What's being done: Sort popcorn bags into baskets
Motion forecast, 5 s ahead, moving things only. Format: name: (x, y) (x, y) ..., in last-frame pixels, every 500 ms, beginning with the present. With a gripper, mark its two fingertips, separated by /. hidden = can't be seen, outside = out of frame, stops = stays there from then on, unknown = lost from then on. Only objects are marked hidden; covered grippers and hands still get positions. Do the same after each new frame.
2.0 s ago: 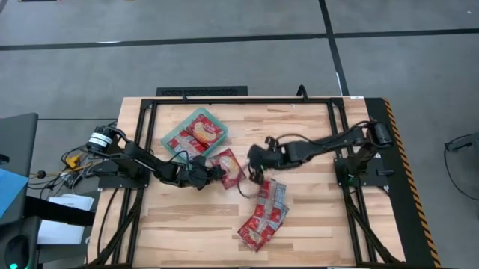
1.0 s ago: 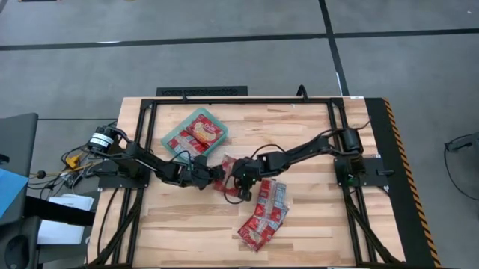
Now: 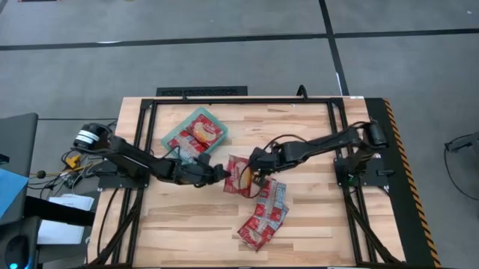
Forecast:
red popcorn bag: (240, 176) (210, 134) (204, 132) stops
red popcorn bag: (271, 200) (271, 200) (271, 200) (271, 200) (271, 200) (271, 200) (266, 198) (258, 183) (255, 177) (253, 177) (249, 175)
red popcorn bag: (267, 220) (267, 220) (267, 220) (267, 220) (267, 220) (267, 220) (260, 218) (255, 212) stops
robot's left gripper: (231, 175)/(231, 175) (206, 136)/(206, 136) (198, 131)/(198, 131) (199, 130)/(201, 127) (212, 130)/(217, 127) (218, 168)/(224, 169) (234, 187)/(240, 188) (239, 185)/(246, 186) stops
robot's right gripper: (260, 167)/(261, 166) (273, 148)/(274, 147) (274, 148)/(274, 147) (276, 149)/(277, 148) (284, 176)/(285, 175) (285, 202)/(286, 202) (277, 209)/(278, 208) (263, 195)/(263, 194) (272, 188)/(272, 187) (269, 167)/(269, 167) (259, 172)/(259, 172)

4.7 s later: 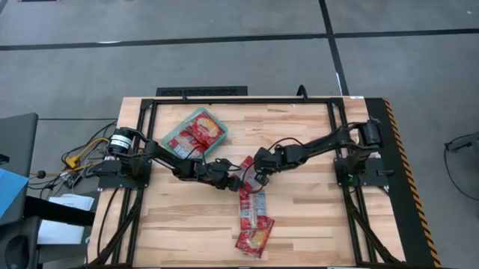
red popcorn bag: (251, 177) (248, 173) (244, 171) (234, 170) (196, 153) (190, 149) stops
robot's left gripper: (238, 182)/(245, 184) (240, 182)/(243, 183) (243, 184)/(244, 184) (234, 181)/(234, 181) (199, 164)/(199, 164) (181, 160)/(181, 160) (176, 153)/(178, 155) (164, 146)/(174, 152) (173, 157)/(175, 158) (169, 158)/(169, 158) (173, 151)/(173, 151)
robot's right gripper: (262, 168)/(262, 168) (258, 171)/(259, 170) (267, 160)/(267, 160) (278, 148)/(278, 147) (277, 148)/(277, 147) (275, 146)/(276, 145) (274, 149)/(275, 147) (262, 144)/(263, 142) (249, 156)/(249, 154) (248, 151)/(249, 149) (248, 149)/(249, 147)

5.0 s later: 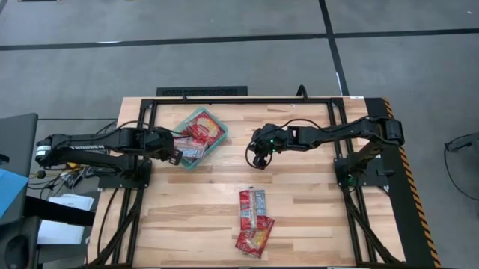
robot's left gripper: (173, 151)/(173, 151) (167, 154)/(167, 154) (174, 149)/(174, 149) (170, 158)/(170, 158) (168, 142)/(168, 142) (182, 155)/(182, 155) (174, 149)/(174, 149) (196, 141)/(196, 141) (211, 154)/(211, 154) (204, 150)/(204, 150) (198, 158)/(198, 158)
robot's right gripper: (248, 149)/(249, 147) (249, 149)/(249, 147) (249, 149)/(249, 147) (249, 149)/(250, 147) (249, 149)/(249, 147) (240, 151)/(240, 149) (240, 152)/(241, 150) (240, 154)/(241, 152) stops

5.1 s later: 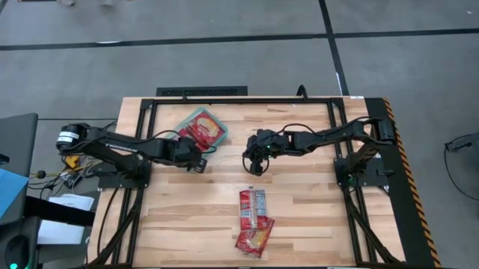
red popcorn bag: (253, 210) (253, 210) (253, 210) (253, 210) (252, 210) (252, 209) (252, 208) (251, 208) (250, 207) (251, 204) (251, 190)
robot's left gripper: (196, 159)/(196, 159) (203, 165)/(203, 165) (216, 184)/(223, 189) (237, 204)/(243, 207) (237, 204)/(244, 208) (238, 205)/(242, 206) (230, 205)/(231, 206) (235, 211)/(243, 211) (235, 205)/(245, 206) (240, 203)/(241, 203) (244, 188)/(244, 188)
robot's right gripper: (242, 157)/(243, 154) (258, 168)/(259, 166) (274, 197)/(275, 196) (269, 195)/(270, 194) (254, 204)/(255, 202) (252, 201)/(253, 199) (254, 202)/(254, 202) (261, 204)/(263, 203) (252, 209)/(254, 207) (256, 205)/(258, 203) (271, 183)/(272, 180)

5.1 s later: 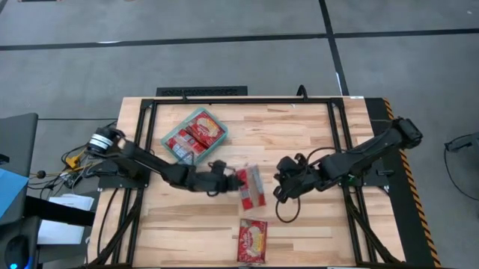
red popcorn bag: (251, 188) (235, 167) (219, 147) (203, 127) stops
red popcorn bag: (252, 241) (252, 241) (252, 241) (252, 241) (252, 241) (252, 241) (252, 241) (252, 241) (247, 241) (235, 239) (234, 225)
robot's left gripper: (245, 184)/(245, 184) (207, 132)/(207, 132) (197, 125)/(197, 125) (197, 125)/(197, 125) (196, 129)/(201, 126) (192, 129)/(200, 127) (204, 176)/(210, 176) (220, 214)/(226, 215) (230, 229)/(237, 232) (229, 226)/(236, 229) (234, 223)/(234, 223)
robot's right gripper: (274, 178)/(275, 175) (277, 174)/(279, 172) (277, 173)/(278, 171) (277, 172)/(278, 170) (277, 172)/(278, 170) (277, 174)/(279, 172) (283, 201)/(284, 199) (275, 231)/(275, 230) (263, 241)/(263, 239) (247, 233)/(247, 232) (254, 228)/(254, 227)

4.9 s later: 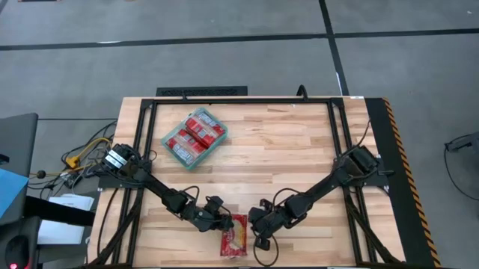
red popcorn bag: (234, 235) (233, 183) (197, 145) (188, 142) stops
robot's left gripper: (233, 224)/(234, 224) (231, 181)/(231, 181) (185, 132)/(185, 132) (181, 137)/(181, 137) (178, 138)/(179, 137) (172, 144)/(181, 141) (172, 139)/(181, 136) (189, 129)/(196, 131) (179, 114)/(186, 120) (182, 134)/(181, 141) (186, 141)/(187, 148)
robot's right gripper: (250, 230)/(250, 230) (275, 200)/(276, 199) (288, 183)/(288, 181) (286, 176)/(286, 175) (285, 174)/(285, 173) (285, 176)/(286, 174) (281, 178)/(282, 177) (293, 149)/(293, 148) (314, 128)/(314, 126) (315, 137)/(315, 136) (299, 148)/(299, 147)

